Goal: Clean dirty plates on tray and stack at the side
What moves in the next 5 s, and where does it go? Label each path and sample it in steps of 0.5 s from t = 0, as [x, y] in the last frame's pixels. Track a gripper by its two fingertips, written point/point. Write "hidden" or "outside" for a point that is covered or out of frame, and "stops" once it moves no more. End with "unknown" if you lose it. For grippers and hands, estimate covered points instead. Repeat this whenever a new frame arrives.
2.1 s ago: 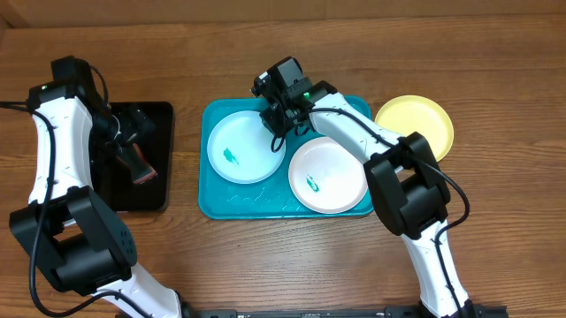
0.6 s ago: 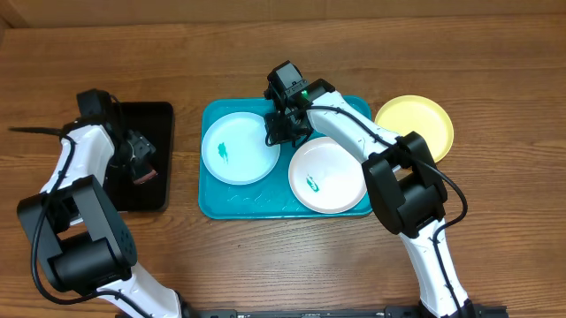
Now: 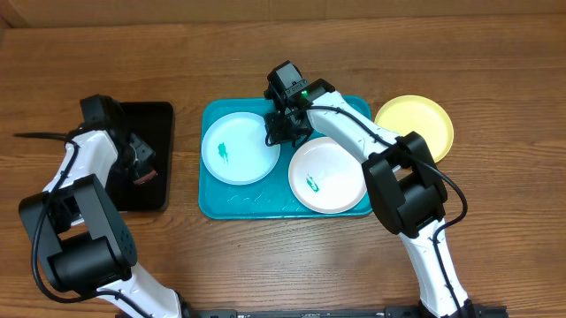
pink and dark sponge: [140, 166] [136, 165] [136, 166] [146, 166] [226, 131] [242, 154] [242, 151] [242, 148] [242, 148] [246, 150] [241, 156]
robot's left gripper: [125, 174]/[143, 157] [133, 171]/[138, 167] [129, 157]/[130, 156] [143, 159]/[144, 159] [226, 133]/[226, 133] [242, 151]/[242, 151] [235, 153]/[253, 143] [203, 148]/[236, 125] [192, 158]/[213, 141] [226, 148]/[247, 135] [241, 144]/[245, 142]
robot's right gripper: [281, 140]/[281, 140] [281, 140]/[281, 140] [281, 140]/[281, 140] [281, 141]/[281, 141] [281, 141]/[281, 141] [281, 140]/[281, 140] [263, 142]/[292, 135] [262, 141]/[297, 133] [280, 140]/[287, 138] [285, 139]/[287, 139] [285, 139]/[286, 139]

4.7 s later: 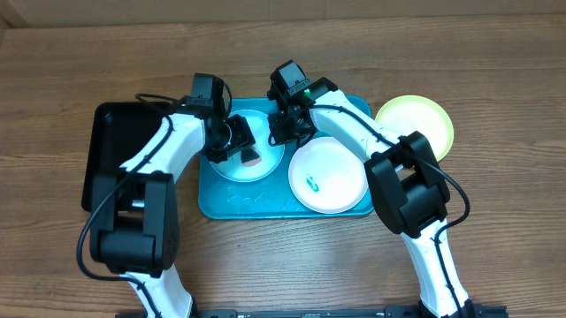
light blue plate: [246, 146] [245, 148] [245, 149] [244, 149] [244, 150] [243, 151] [242, 151] [242, 151] [245, 152] [252, 144] [260, 126]
pink and dark sponge: [248, 152] [238, 157] [231, 157] [235, 139] [248, 143] [221, 141] [195, 136] [162, 154] [139, 176] [134, 180] [134, 180]
robot's left gripper: [232, 150]/[251, 139] [241, 145]/[242, 145] [218, 157]/[218, 157] [237, 122]/[237, 122] [242, 143]/[242, 143] [208, 161]/[209, 161] [191, 122]/[191, 122] [139, 143]/[139, 142] [117, 177]/[135, 165] [112, 185]/[145, 159] [113, 185]/[145, 159]
robot's right gripper: [285, 139]/[286, 139] [285, 139]/[286, 139] [285, 141]/[285, 141] [285, 141]/[285, 141] [285, 141]/[285, 141] [284, 142]/[284, 142] [284, 142]/[284, 142] [284, 143]/[284, 143] [284, 143]/[284, 143] [297, 132]/[297, 132] [294, 107]/[294, 107]

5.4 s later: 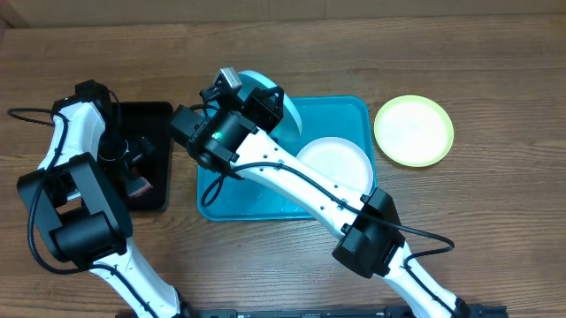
light blue plate: [266, 110] [281, 111] [355, 97] [424, 75] [420, 96] [415, 117] [413, 130] stops
robot's right gripper: [286, 93]/[286, 93] [297, 104]/[297, 104] [399, 97]/[399, 97] [485, 97]/[485, 97] [485, 127]/[485, 127] [468, 139]/[469, 140] [412, 132]/[436, 144] [307, 124]/[344, 119] [292, 128]/[328, 120] stops

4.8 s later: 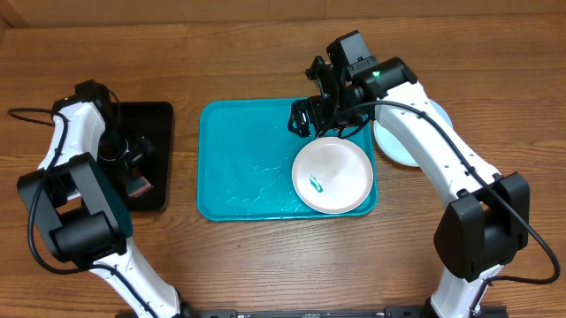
robot's left gripper: [113, 185]/[145, 159] [113, 185]/[145, 159] [113, 185]/[145, 159] [113, 185]/[145, 159] [114, 177]/[144, 150] [122, 171]/[144, 145] [101, 171]/[125, 140] [122, 192]/[137, 166] [129, 180]/[131, 175] [114, 152]/[114, 152] [128, 169]/[129, 169]
robot's right gripper: [293, 130]/[329, 123] [294, 131]/[331, 123] [294, 131]/[331, 123] [294, 131]/[331, 123] [296, 140]/[333, 134] [295, 136]/[332, 129] [296, 132]/[333, 125] [297, 132]/[334, 125] [296, 132]/[333, 125] [298, 135]/[335, 127] [319, 142]/[357, 131]

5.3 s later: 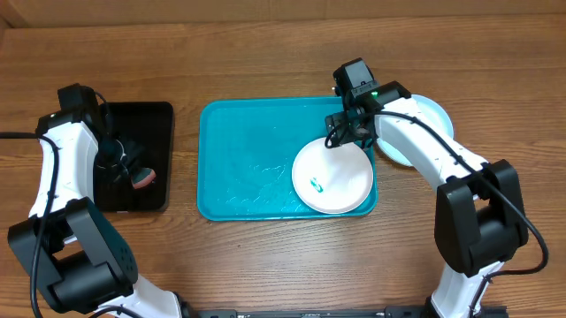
white plate: [333, 175] [326, 175] [318, 175] [299, 170] [276, 169] [267, 171] [273, 172] [275, 173] [277, 173] stops
pink and dark sponge: [139, 176] [141, 175] [146, 171] [167, 155] [210, 147] [249, 158] [265, 167] [274, 170] [278, 172] stops
robot's left gripper: [132, 167]/[132, 167] [134, 166]/[134, 166] [139, 164]/[139, 164] [154, 153]/[154, 153] [218, 141]/[218, 141] [251, 153]/[252, 153] [261, 159]/[262, 159] [279, 167]/[280, 167] [269, 171]/[269, 171] [290, 165]/[291, 165] [267, 174]/[267, 174]
robot's right gripper: [341, 137]/[373, 129] [347, 158]/[369, 151] [353, 169]/[362, 167] [341, 167]/[342, 167] [311, 171]/[311, 171] [308, 173]/[308, 173] [317, 176]/[317, 176] [318, 177]/[318, 177] [319, 177]/[319, 177] [324, 177]/[324, 177] [324, 177]/[324, 177]

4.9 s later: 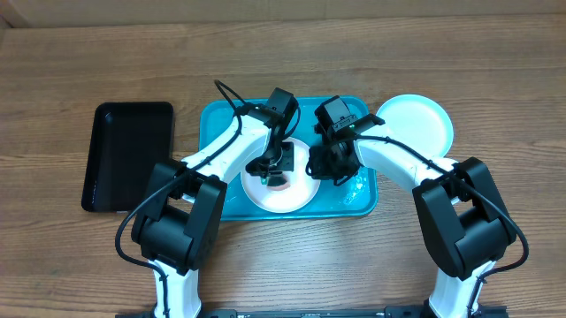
pink and dark sponge: [277, 176] [277, 175] [277, 175] [272, 177] [266, 179] [259, 181] [252, 178] [243, 177] [200, 159] [154, 147] [132, 177]
robot's left gripper: [273, 173]/[273, 173] [249, 173]/[249, 173] [280, 163]/[281, 163] [263, 182]/[263, 182] [296, 169]/[296, 169] [251, 177]/[251, 177] [285, 158]/[285, 158] [248, 178]/[248, 178] [202, 130]/[203, 130] [145, 142]/[145, 141] [122, 162]/[128, 156]

